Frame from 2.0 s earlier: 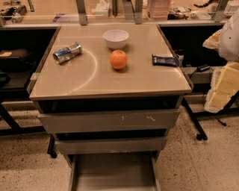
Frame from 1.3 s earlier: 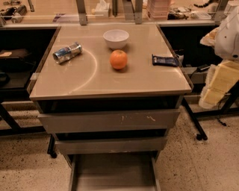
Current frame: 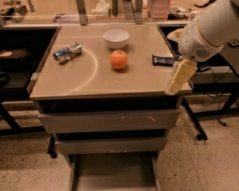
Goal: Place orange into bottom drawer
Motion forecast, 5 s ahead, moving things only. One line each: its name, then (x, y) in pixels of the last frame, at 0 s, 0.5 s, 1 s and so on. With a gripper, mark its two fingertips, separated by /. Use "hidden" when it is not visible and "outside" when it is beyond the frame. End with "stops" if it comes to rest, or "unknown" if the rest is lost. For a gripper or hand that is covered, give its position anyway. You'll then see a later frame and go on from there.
robot gripper: (169, 93)/(168, 37) (152, 88)/(153, 37) (143, 84)/(146, 37) (139, 80)/(143, 37) (134, 78)/(140, 36) (129, 72)/(136, 34) (125, 69)/(132, 35) (123, 70)/(127, 39) (122, 70)/(125, 39) (117, 72)/(119, 42) (114, 69)/(116, 47)

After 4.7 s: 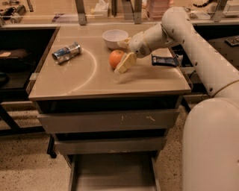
orange: (118, 60) (118, 60) (118, 60) (118, 61) (122, 65) (129, 71) (135, 77) (145, 108) (147, 142) (146, 144) (141, 152)
robot gripper: (117, 72)/(118, 43) (113, 68)/(115, 49) (112, 66)/(114, 51) (112, 66)/(113, 51) (116, 71)/(118, 55) (122, 79)/(124, 60) (127, 87)/(131, 65) (136, 117)/(141, 96) (138, 150)/(145, 130) (137, 151)/(144, 132) (134, 160)/(139, 142)

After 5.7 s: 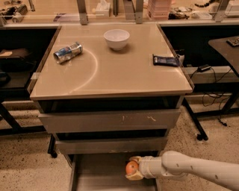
orange: (133, 168) (132, 170) (133, 170) (133, 169) (133, 168) (131, 173) (130, 178) (128, 179) stops
robot gripper: (127, 176)/(130, 159) (127, 178)/(130, 161) (127, 177)/(131, 161) (128, 176)/(131, 160) (127, 175)/(130, 159) (126, 180)/(129, 164) (125, 185)/(128, 169) (124, 187)/(127, 170) (123, 189)/(126, 172) (122, 189)/(125, 172) (122, 187)/(125, 171)

